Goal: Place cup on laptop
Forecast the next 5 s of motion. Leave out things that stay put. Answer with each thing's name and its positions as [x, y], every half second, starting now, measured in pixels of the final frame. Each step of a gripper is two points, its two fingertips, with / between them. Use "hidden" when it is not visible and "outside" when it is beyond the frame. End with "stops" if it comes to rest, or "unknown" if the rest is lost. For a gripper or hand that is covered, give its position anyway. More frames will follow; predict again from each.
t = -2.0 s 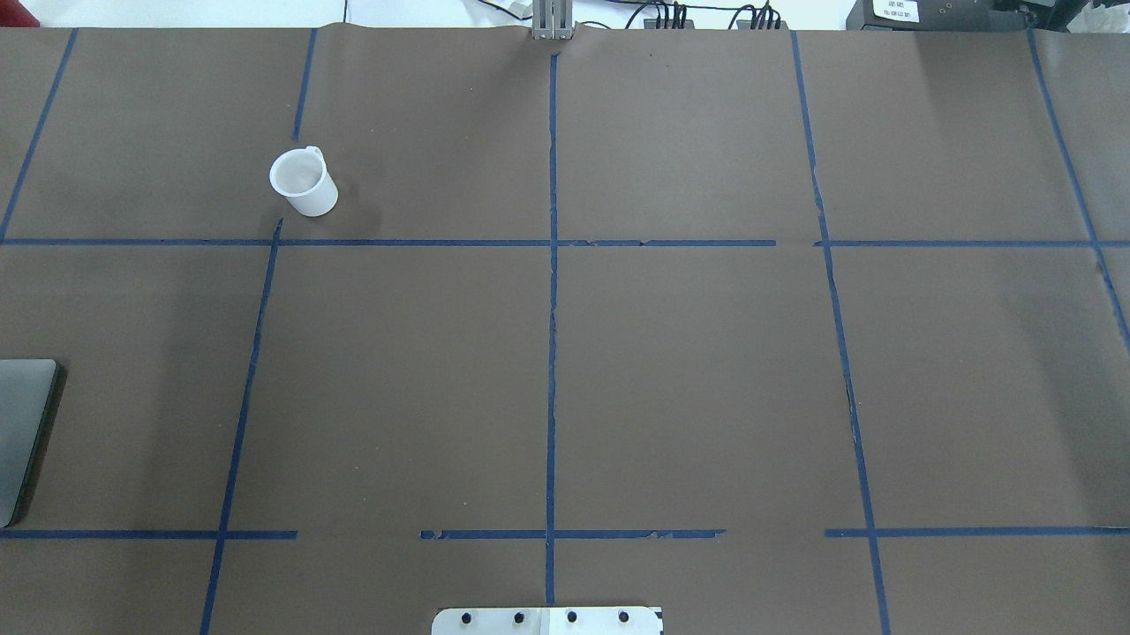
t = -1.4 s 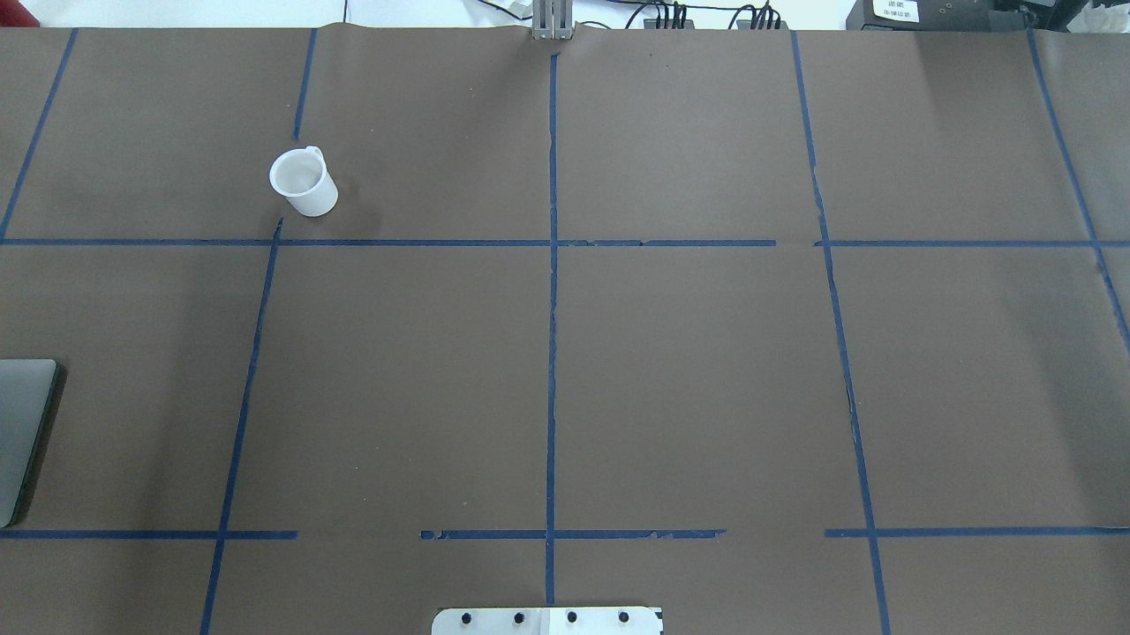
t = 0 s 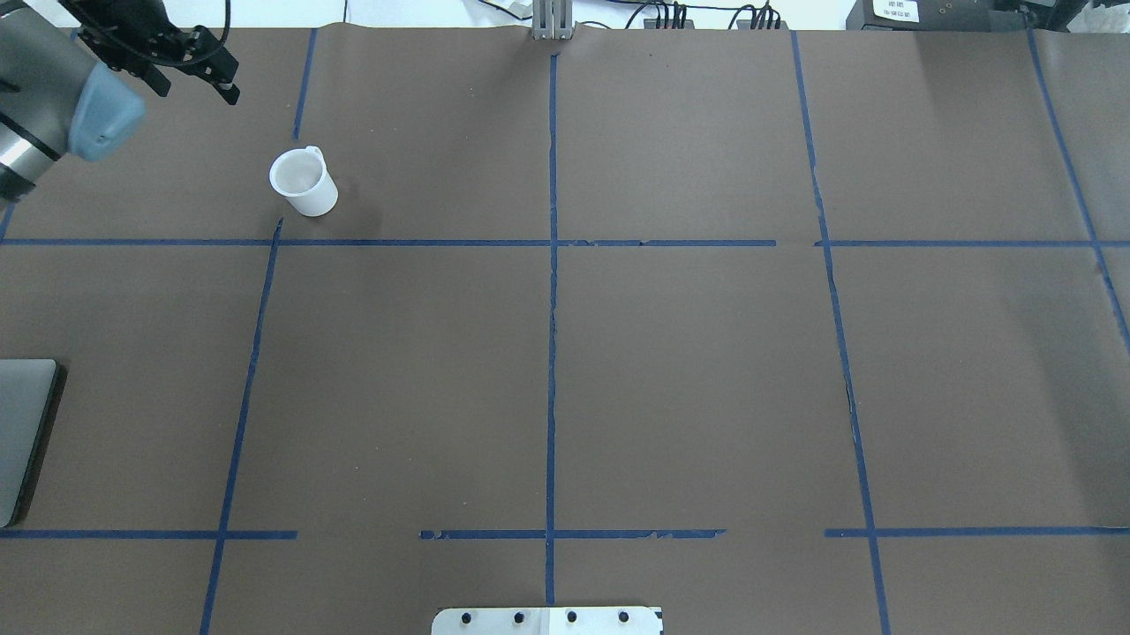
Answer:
white cup with handle: [304, 182] [304, 182] [304, 182] [306, 187] [309, 194] [226, 184] [142, 174] [71, 166] hidden hidden hidden
robot's left gripper: [174, 94]/[233, 101] [265, 100]/[321, 104] [289, 142]/[343, 149] [300, 163]/[344, 169] [322, 176]/[331, 177] [311, 153]/[320, 153] [243, 117]/[253, 117] [73, 152]/[85, 154] outside outside outside

